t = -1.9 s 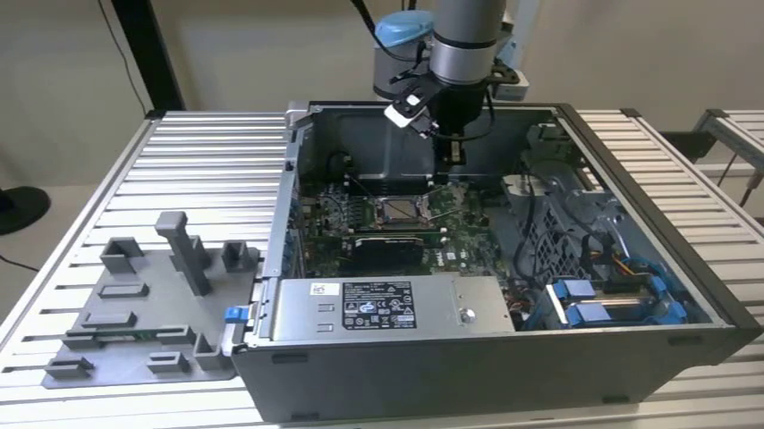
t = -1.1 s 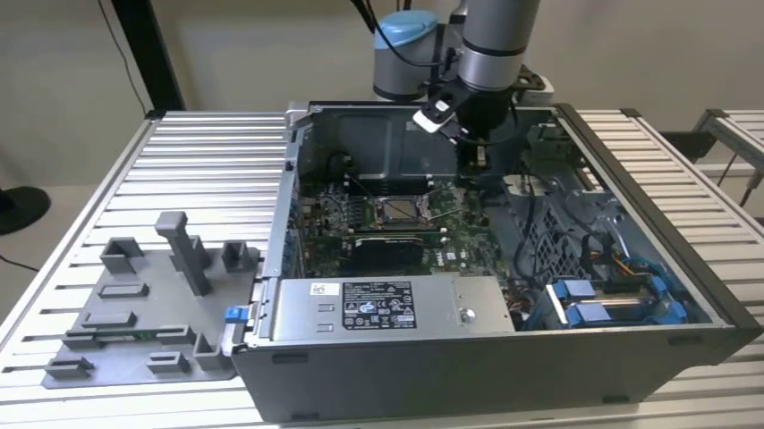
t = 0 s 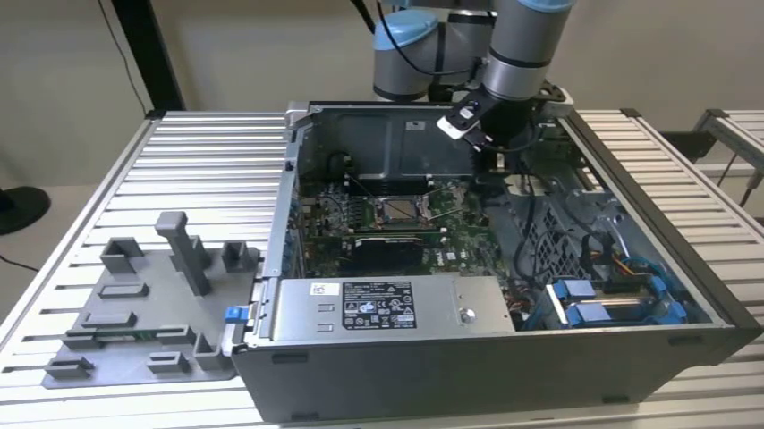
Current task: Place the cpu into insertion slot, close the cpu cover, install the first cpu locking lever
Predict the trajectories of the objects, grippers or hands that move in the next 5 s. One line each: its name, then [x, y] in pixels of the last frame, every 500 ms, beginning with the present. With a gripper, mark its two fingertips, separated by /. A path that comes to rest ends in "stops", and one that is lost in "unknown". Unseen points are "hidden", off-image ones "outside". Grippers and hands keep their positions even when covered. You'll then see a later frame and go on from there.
metal CPU socket cover: [441, 203] [441, 203] [441, 203] [441, 203] [440, 201] [439, 200] [438, 199] [436, 198] [429, 197] [420, 198] [412, 200]
gripper: [476, 191]/[476, 191] [473, 194]/[473, 194] [471, 197]/[471, 197] [470, 201]/[470, 201] [463, 202]/[463, 202] [457, 202]/[457, 202] [455, 199]/[455, 199] [452, 195]/[452, 195] [443, 194]/[443, 194] [431, 194]/[431, 194] [418, 195]/[418, 195]

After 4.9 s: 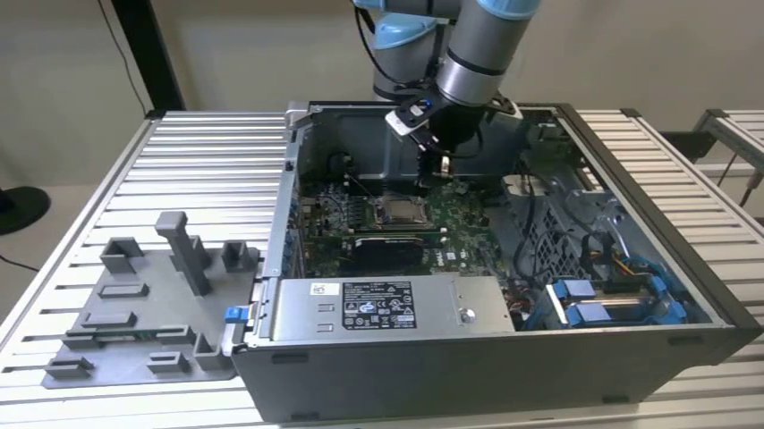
metal CPU socket cover: [413, 199] [408, 203] [402, 208] stops
gripper: [420, 195]/[420, 195] [407, 195]/[407, 195] [393, 196]/[393, 196] [382, 200]/[382, 200] [381, 203]/[381, 203] [383, 204]/[383, 204] [378, 208]/[378, 208] [378, 211]/[378, 211] [378, 211]/[378, 211] [377, 213]/[377, 213] [377, 206]/[377, 206]

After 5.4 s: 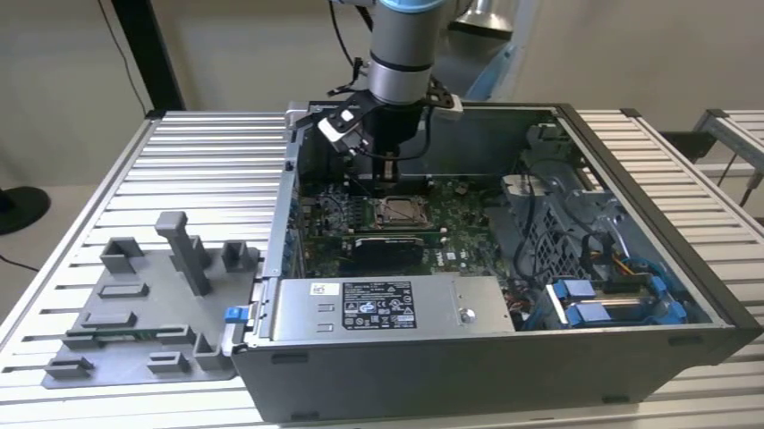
gripper: [378, 197]/[378, 197] [377, 190]/[377, 190] [366, 190]/[366, 190] [361, 193]/[361, 193] [360, 190]/[360, 190] [360, 183]/[360, 183] [358, 176]/[358, 176] [356, 172]/[356, 172] [349, 171]/[349, 171] stops

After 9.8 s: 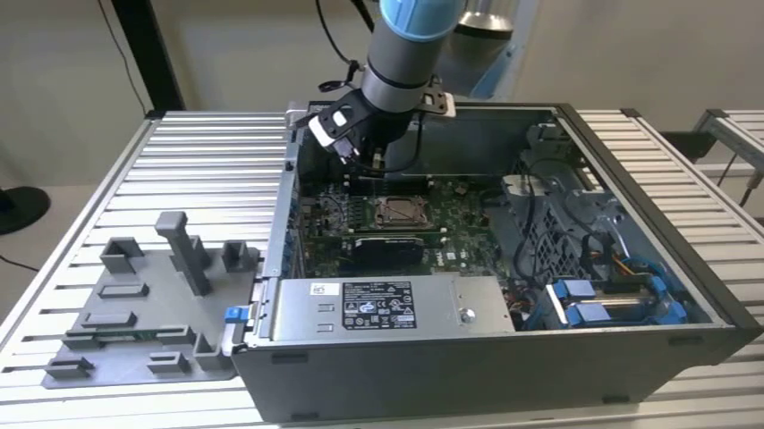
gripper: [362, 174]/[362, 174] [372, 173]/[372, 173] [377, 173]/[377, 173] [378, 173]/[378, 173] [380, 179]/[380, 179] stops

